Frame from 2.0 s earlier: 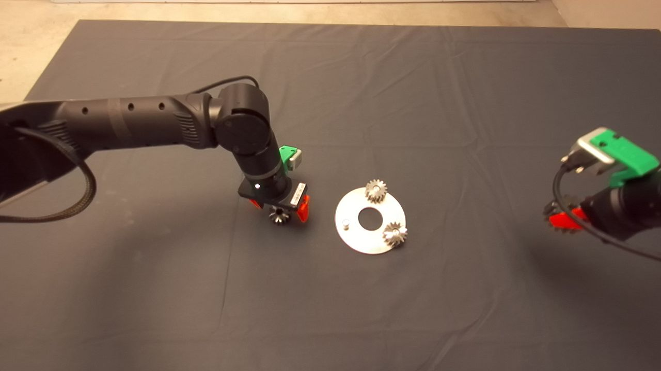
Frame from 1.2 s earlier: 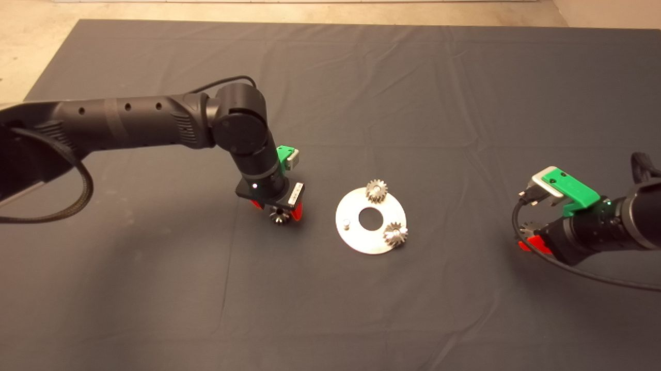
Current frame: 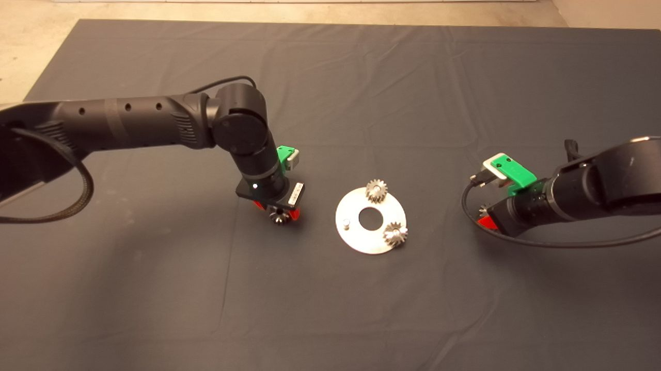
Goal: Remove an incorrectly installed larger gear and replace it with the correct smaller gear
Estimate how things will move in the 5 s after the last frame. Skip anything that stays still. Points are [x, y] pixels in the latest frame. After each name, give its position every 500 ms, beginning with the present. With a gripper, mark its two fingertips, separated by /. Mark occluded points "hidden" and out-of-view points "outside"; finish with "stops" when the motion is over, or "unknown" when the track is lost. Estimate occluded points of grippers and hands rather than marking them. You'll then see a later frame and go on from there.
small silver gear: [279, 213] [279, 213] [279, 213] [279, 213] [279, 213] [279, 213] [277, 211] [282, 174] [302, 190] [324, 202] [330, 207]
large steel gear: [492, 218] [489, 215] [481, 217] [478, 222] [469, 226] stops
robot's left gripper: [270, 210]/[295, 215] [272, 216]/[292, 221] [272, 216]/[292, 220] [274, 215]/[290, 219] [275, 215]/[290, 219] [276, 216]/[289, 219] [278, 219]/[289, 223] [279, 175]/[292, 178] [301, 193]/[314, 197] [322, 203]/[335, 209] [327, 206]/[340, 210]
robot's right gripper: [484, 222]/[504, 211] [482, 218]/[502, 208] [475, 219]/[494, 208] [472, 227]/[491, 217] [463, 226]/[483, 215] [462, 227]/[485, 214] [480, 211]/[506, 197] [530, 214]/[559, 199] [552, 213]/[583, 198] stops

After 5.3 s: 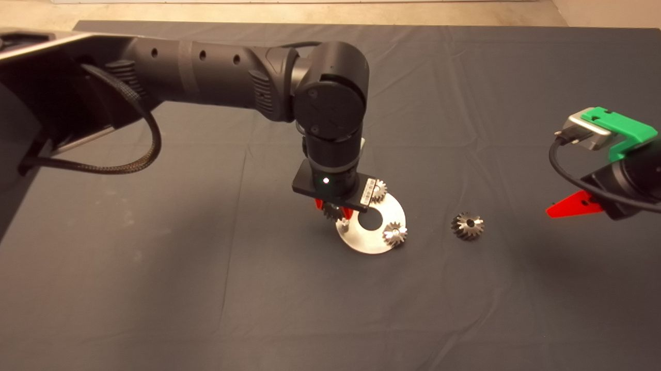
small silver gear: [334, 209] [332, 219] [335, 221] [341, 218] [342, 219] stops
robot's left gripper: [329, 211]/[343, 214] [329, 222]/[343, 225] [330, 223]/[344, 225] [338, 218]/[351, 220] [340, 226]/[353, 227] stops

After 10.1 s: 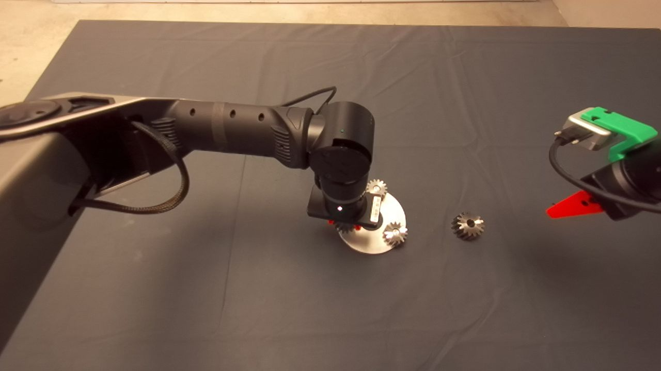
robot's left gripper: [342, 224]/[354, 226] [343, 225]/[355, 227] [344, 223]/[356, 225] [344, 223]/[356, 224] [343, 223]/[356, 224] [343, 225]/[355, 226] [343, 229]/[355, 230] [343, 230]/[355, 232] [342, 230]/[357, 232] [340, 231]/[359, 234] [329, 231]/[354, 234]

